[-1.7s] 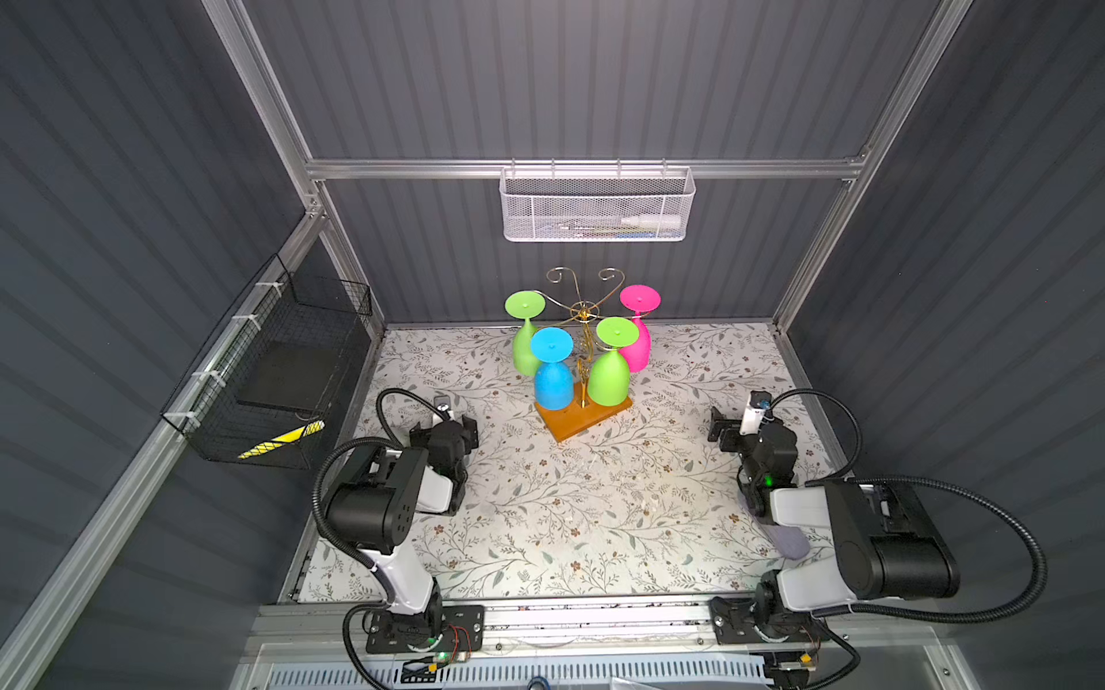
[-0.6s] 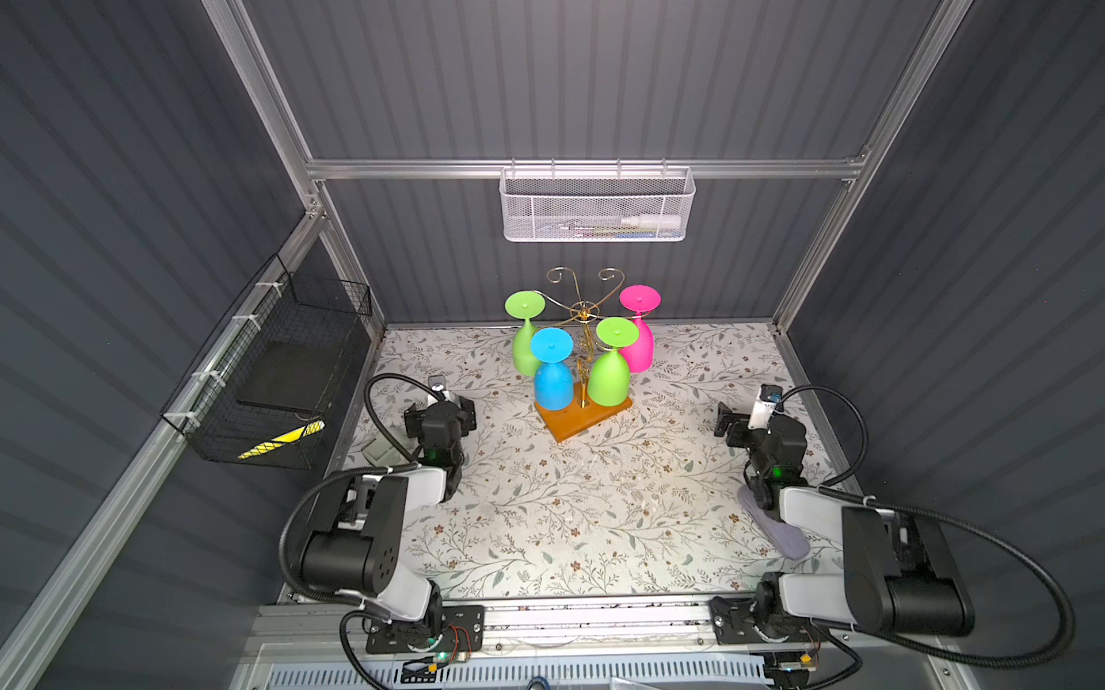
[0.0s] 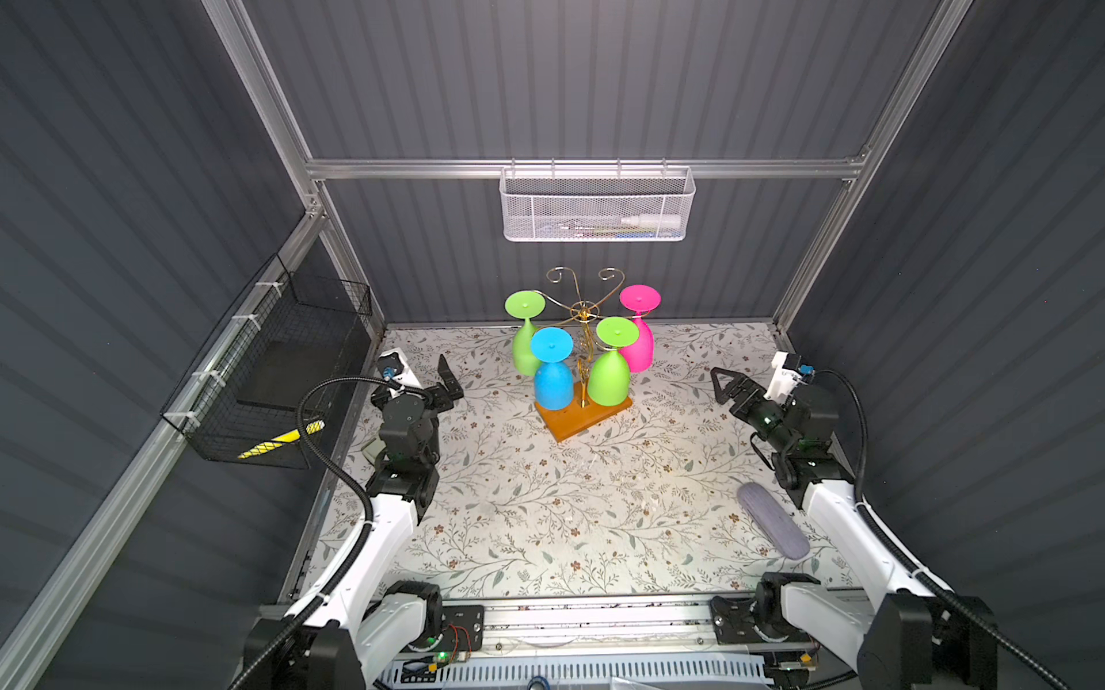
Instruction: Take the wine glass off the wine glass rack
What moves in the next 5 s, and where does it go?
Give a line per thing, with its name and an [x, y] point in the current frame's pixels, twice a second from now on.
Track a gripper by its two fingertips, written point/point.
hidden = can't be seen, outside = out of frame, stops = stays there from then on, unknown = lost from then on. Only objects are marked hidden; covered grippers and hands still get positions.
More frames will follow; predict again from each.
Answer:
pink wine glass: [637, 333] [637, 333] [636, 332] [635, 331] [634, 329] [643, 331] [639, 333] [632, 330] [628, 321] [636, 314] [654, 310]
robot's right gripper: [716, 369]/[740, 381] [684, 303]/[698, 317] [651, 285]/[662, 301] [649, 289]/[657, 300] [654, 289]/[656, 292] [657, 289]/[657, 290] [652, 295]/[652, 295] [640, 295]/[640, 295] [638, 283]/[638, 283] [651, 274]/[651, 274] [672, 277]/[672, 277]

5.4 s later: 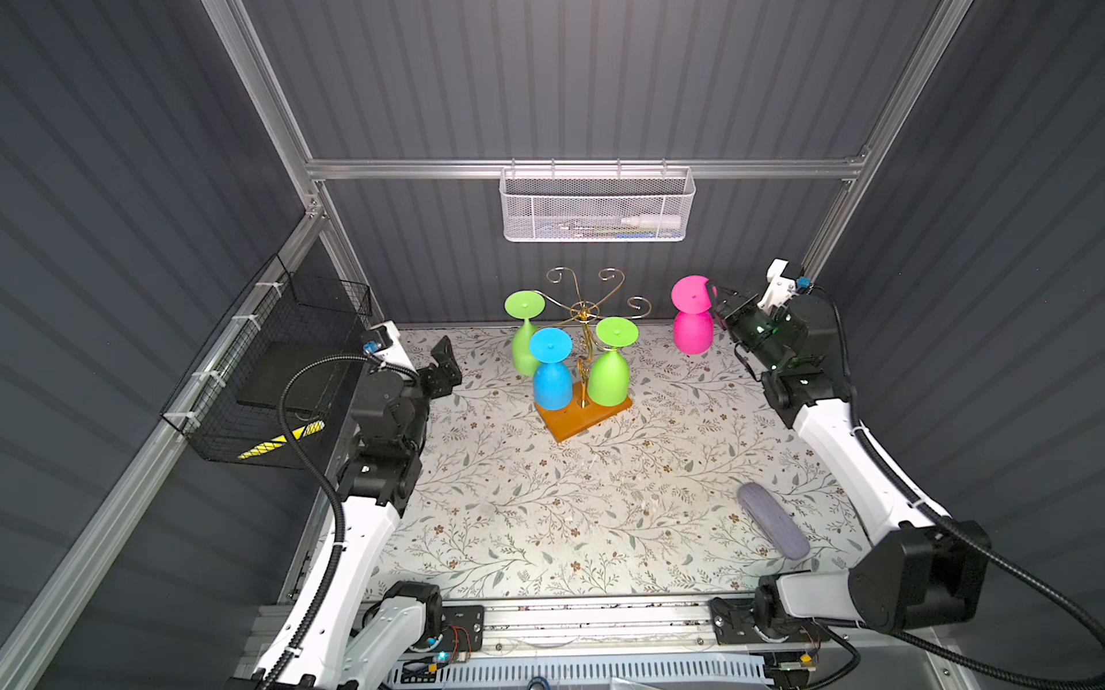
pink wine glass: [692, 317] [682, 317] [665, 329] [659, 334] [643, 327] [616, 314] stops
green wine glass: [611, 366] [611, 366] [611, 366] [611, 366] [602, 362] [585, 364] [586, 392] [602, 380] [595, 385] stops
green wine glass: [527, 338] [527, 338] hidden [527, 338] [528, 337] [533, 332] [544, 325] [551, 335] [555, 335] stops
blue wine glass: [552, 371] [552, 371] [552, 371] [552, 371] [548, 367] [538, 362] [530, 368] [553, 372] stops
robot's left gripper: [406, 350]/[448, 339] [517, 310]/[537, 315] [605, 321]/[615, 334] [639, 335]/[641, 343] [641, 335]/[641, 336] [586, 301]/[585, 301] stops
robot's right gripper: [710, 282]/[710, 282] [685, 296]/[686, 296] [661, 314]/[661, 313] [655, 318]/[655, 317] [654, 320]/[654, 320] [674, 337]/[707, 315] [658, 342]/[701, 314] [654, 347]/[696, 317] [652, 351]/[693, 321] [645, 336]/[687, 299] [630, 339]/[665, 294]

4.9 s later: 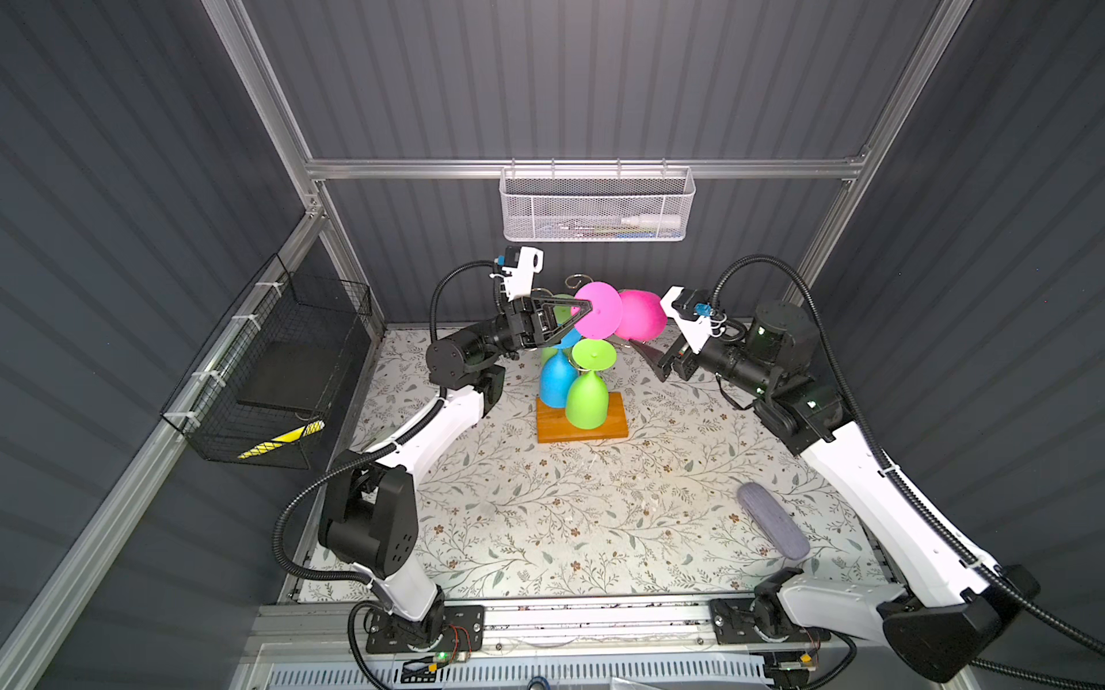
pink wine glass: [620, 312] [618, 314] [615, 314] [618, 316] [626, 318] [654, 313] [662, 322] [650, 337] stops
robot's left gripper: [591, 306]/[590, 306] [591, 306]/[591, 306] [591, 305]/[591, 305] [593, 306]/[590, 305] [599, 303]/[581, 301] [586, 288]/[589, 300] [592, 298]/[614, 329] [611, 306]/[625, 334] [616, 313]/[620, 320] [612, 312]/[614, 316] [593, 327]/[594, 328]
robot's right gripper: [631, 339]/[668, 295] [612, 333]/[645, 285] [608, 333]/[633, 294] [611, 338]/[636, 301] [618, 343]/[644, 308] [648, 343]/[680, 315] [647, 359]/[679, 338] [634, 371]/[663, 350] [632, 378]/[661, 359] [629, 378]/[661, 357] [650, 367]/[691, 343]

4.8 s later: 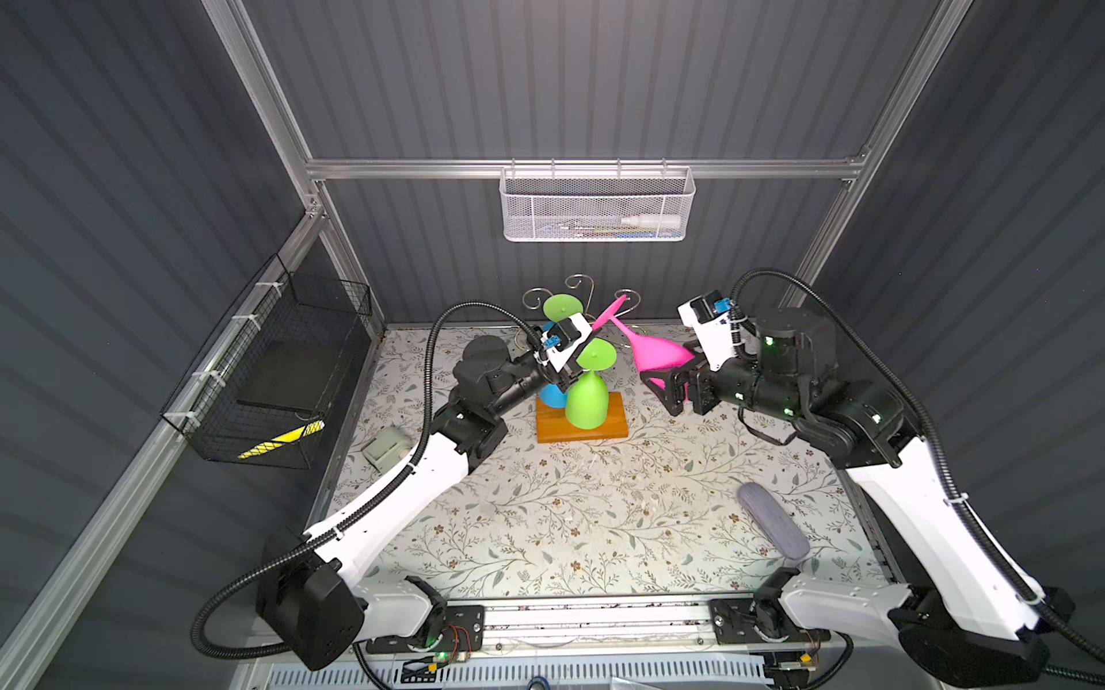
pink wine glass: [651, 348] [647, 334] [648, 332] [650, 332] [711, 319] [721, 330] [693, 357] [683, 374] stops
robot's left gripper: [599, 328]/[600, 329] [586, 326]/[587, 327] [586, 328]/[587, 328] [588, 330]/[589, 331] [553, 312]/[592, 336] [471, 310]/[530, 323] [432, 328]/[495, 334] [430, 337]/[493, 343] stops
robot's right gripper: [642, 372]/[682, 346] [679, 373]/[715, 349] [696, 357]/[718, 342] [683, 334]/[685, 333] [740, 322]/[741, 322] [772, 343]/[772, 343] [719, 347]/[719, 347] [705, 364]/[706, 364] [701, 351]/[715, 350] [694, 348]/[704, 352] [633, 356]/[640, 361]

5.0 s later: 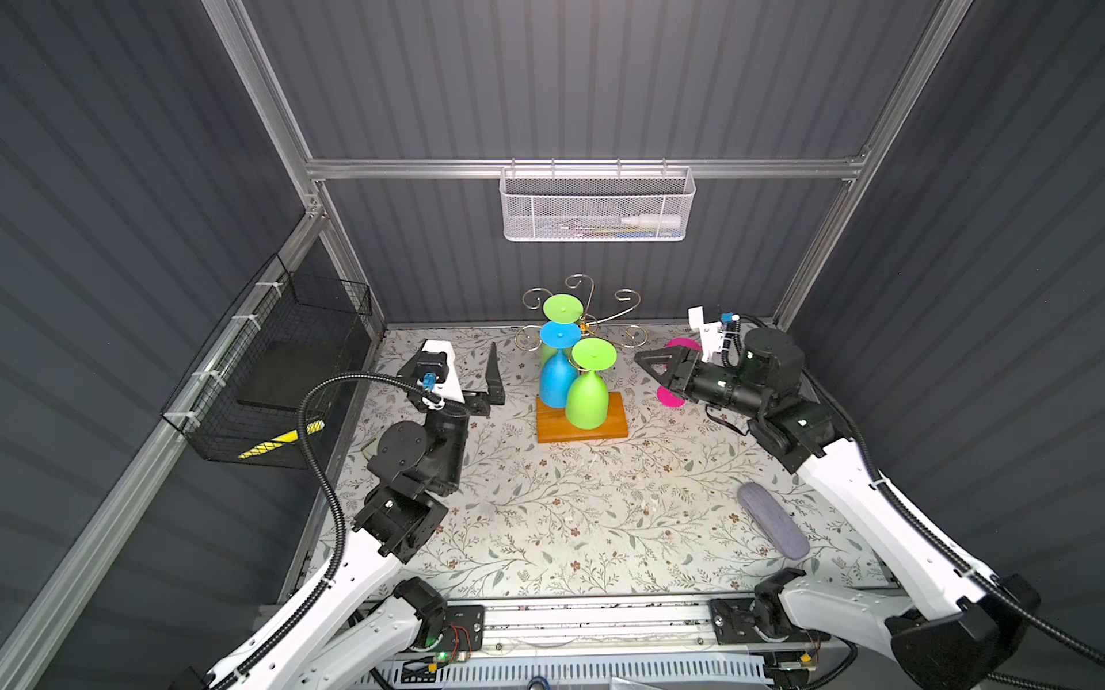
green wine glass: [589, 386] [591, 380] [594, 374] [596, 369] [595, 367] [583, 365] [576, 363] [564, 368] [557, 362] stops
blue wine glass: [559, 369] [557, 367] [555, 365] [554, 364] [554, 364] [545, 358] [542, 357] [538, 354] [530, 352] stops
robot's right gripper: [637, 356]/[643, 360] [611, 355]/[617, 361] [610, 351]/[610, 351] [614, 344]/[614, 344] [609, 342]/[610, 343] [596, 340]/[596, 340] [595, 339]/[595, 339] [583, 345]/[583, 345] [577, 336]/[577, 336] stops

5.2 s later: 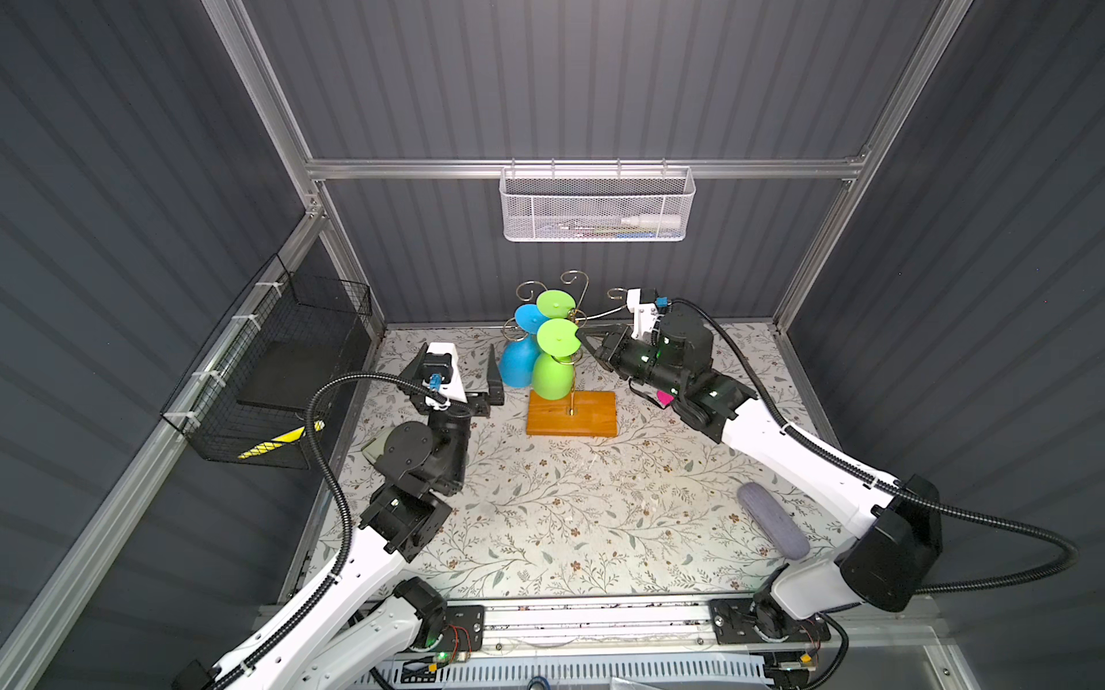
green wine glass: [556, 361] [568, 359] [597, 367] [601, 362] [605, 358] [613, 354] [641, 359] [655, 356] [651, 352] [649, 346] [647, 340]
blue wine glass: [523, 348] [532, 354] [547, 362] stops
robot's left gripper: [430, 345]/[492, 348] [431, 341]/[492, 342] [430, 339]/[492, 340] [430, 339]/[492, 340] [427, 340]/[489, 340] [425, 340]/[488, 340] [446, 320]/[500, 322] [533, 299]/[561, 312] [603, 324]/[611, 334] [631, 339]/[634, 348] [630, 344]/[630, 345]
robot's right gripper: [581, 329]/[581, 330] [597, 323]/[597, 323] [615, 336]/[616, 336] [616, 332]/[616, 332] [618, 322]/[618, 322] [636, 330]/[636, 330] [666, 346]/[666, 346] [687, 335]/[687, 335] [674, 340]/[674, 339] [667, 340]/[668, 340] [670, 342]/[689, 333]

